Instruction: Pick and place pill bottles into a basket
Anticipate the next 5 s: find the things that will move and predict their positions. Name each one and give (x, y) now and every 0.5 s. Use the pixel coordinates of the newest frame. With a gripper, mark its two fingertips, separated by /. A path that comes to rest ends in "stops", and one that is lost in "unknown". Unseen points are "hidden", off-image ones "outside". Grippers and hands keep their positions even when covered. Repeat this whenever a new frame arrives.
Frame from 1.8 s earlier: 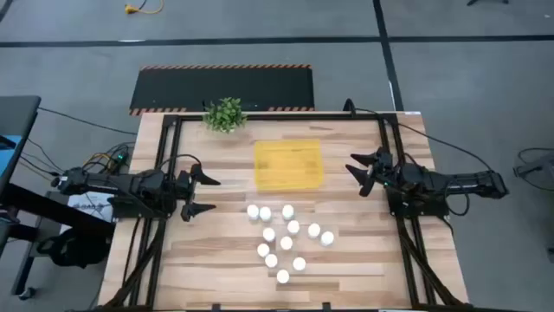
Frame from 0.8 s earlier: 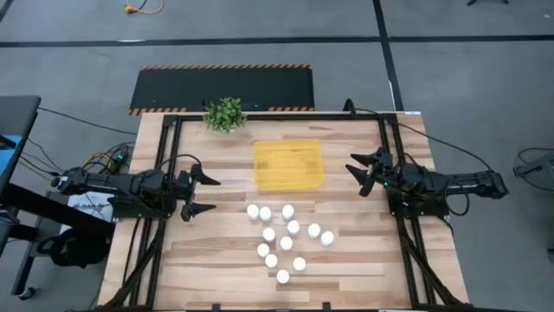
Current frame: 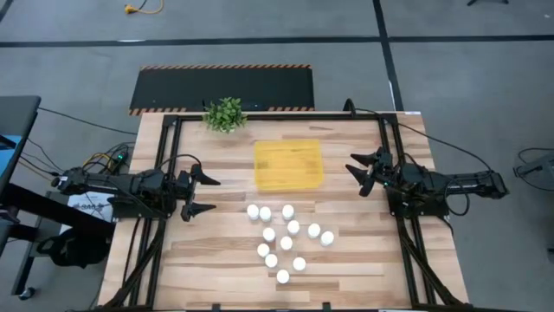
robot's right gripper: (346, 165)/(350, 155) (346, 165)/(350, 155) (346, 164)/(351, 154) (349, 160)/(352, 152) (342, 196)/(341, 185) (345, 221)/(341, 209) (347, 233)/(343, 220) (341, 236)/(338, 223) (339, 241)/(335, 227) (337, 242)/(332, 229) (334, 243)/(329, 230)

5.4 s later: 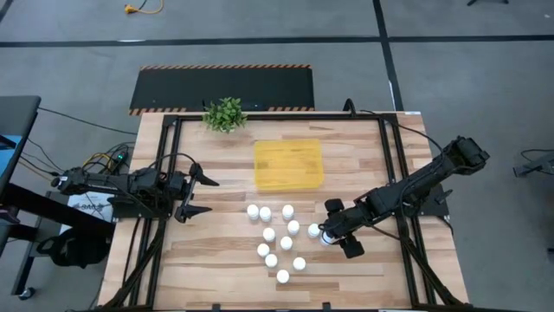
white pill bottle: (326, 238) (326, 238) (326, 238) (326, 238) (326, 238) (324, 231) (320, 213) (314, 190) (309, 170) (303, 155) (293, 161)
robot's right gripper: (332, 244)/(327, 231) (331, 245)/(326, 232) (330, 246)/(325, 233) (329, 244)/(325, 234) (328, 242)/(324, 233) (326, 236)/(324, 226) (329, 225)/(326, 215) (313, 191)/(311, 181) (306, 163)/(306, 153) (302, 158)/(302, 149) (293, 166)/(293, 157)

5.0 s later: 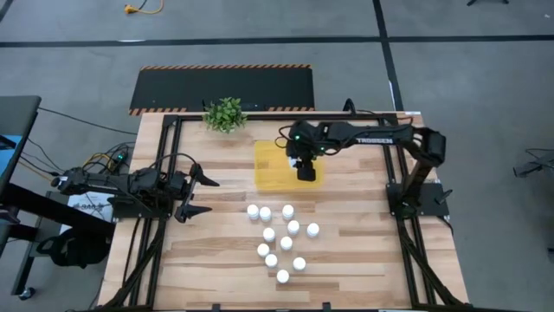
robot's left gripper: (220, 186)/(213, 209) (220, 186)/(213, 209) (220, 186)/(213, 208) (220, 186)/(213, 208) (220, 186)/(213, 208) (220, 184)/(214, 207) (218, 201)/(206, 223) (221, 194)/(212, 216) stops
robot's right gripper: (293, 166)/(293, 157) (292, 171)/(292, 162) (293, 172)/(292, 162) (289, 169)/(289, 156) (301, 159)/(303, 146) (324, 198)/(322, 184) (329, 219)/(326, 204) (329, 222)/(327, 207) (330, 223)/(327, 208) (330, 227)/(327, 212) (322, 228)/(321, 213)

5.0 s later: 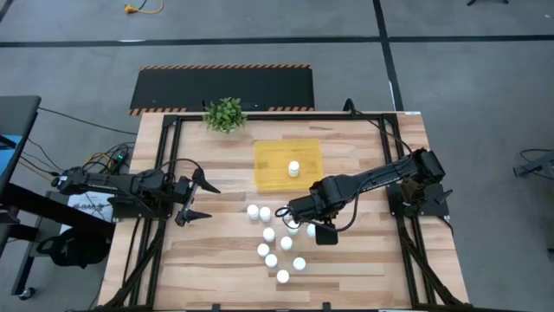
white pill bottle: (313, 231) (313, 231) (313, 231) (313, 231) (313, 231) (313, 231) (313, 231) (313, 231) (313, 226) (312, 204) (312, 182)
robot's right gripper: (322, 228)/(321, 213) (330, 231)/(331, 216) (325, 236)/(325, 221) (321, 236)/(318, 221) (317, 236)/(314, 221) (314, 237)/(311, 222) (313, 235)/(311, 221) (313, 232)/(311, 223) (314, 229)/(313, 221) (310, 210)/(309, 201) (313, 183)/(312, 174)

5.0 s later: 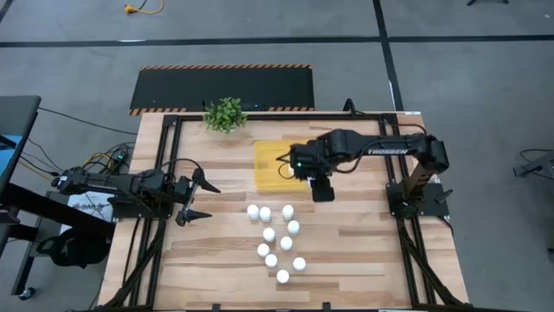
white pill bottle: (312, 182) (310, 169) (309, 162) (309, 164) stops
robot's right gripper: (313, 183)/(312, 174) (311, 170)/(310, 161) (310, 166)/(310, 157) (311, 168)/(311, 159) (309, 170)/(310, 161) (310, 169)/(310, 163) (311, 170)/(311, 164) (317, 184)/(318, 177) (331, 226)/(330, 216) (328, 250)/(325, 236) (315, 261)/(314, 246)

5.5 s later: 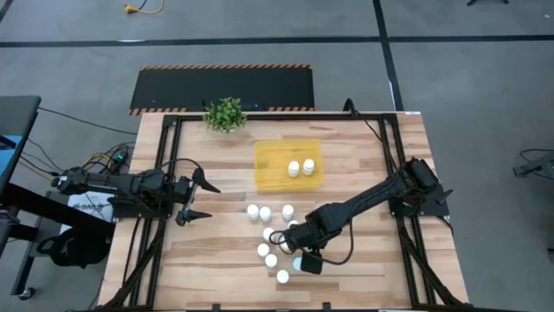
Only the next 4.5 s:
robot's right gripper: (309, 259)/(311, 245) (314, 268)/(308, 254) (312, 263)/(305, 249) (309, 265)/(302, 251) (306, 269)/(299, 254) stops

